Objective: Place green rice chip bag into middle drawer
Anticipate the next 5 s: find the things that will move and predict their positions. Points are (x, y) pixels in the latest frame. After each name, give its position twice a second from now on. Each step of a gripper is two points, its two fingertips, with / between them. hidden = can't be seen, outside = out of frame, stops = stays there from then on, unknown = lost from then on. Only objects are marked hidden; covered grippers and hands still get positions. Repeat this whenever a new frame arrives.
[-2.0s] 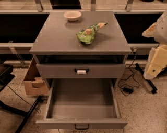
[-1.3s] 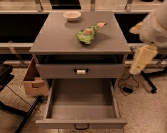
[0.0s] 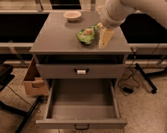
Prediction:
green rice chip bag: (89, 33) (89, 33) (89, 33) (89, 33) (89, 33) (86, 33) (85, 33) (88, 31) (91, 30) (97, 33) (100, 57)
robot gripper: (97, 9)/(102, 47) (95, 9)/(98, 45) (94, 10)/(98, 43) (93, 11)/(98, 42) (92, 16)/(98, 41) (89, 23)/(93, 36) (89, 26)/(91, 34) (92, 24)/(94, 31) (95, 22)/(98, 29) (103, 24)/(106, 34) (108, 47)/(111, 59)

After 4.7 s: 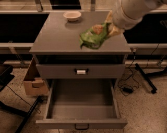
green rice chip bag: (99, 35) (100, 69) (101, 83) (101, 88) (101, 93) (96, 93) (91, 93) (88, 94) (88, 100) (88, 106) (88, 108)
robot gripper: (105, 25)/(109, 36) (110, 58)/(111, 70) (110, 74)/(111, 85) (108, 82)/(108, 90) (105, 91)/(105, 96) (100, 90)/(100, 95) (95, 89)/(95, 95) (92, 88)/(92, 95) (93, 85)/(92, 99) (93, 82)/(91, 102) (97, 82)/(97, 107)

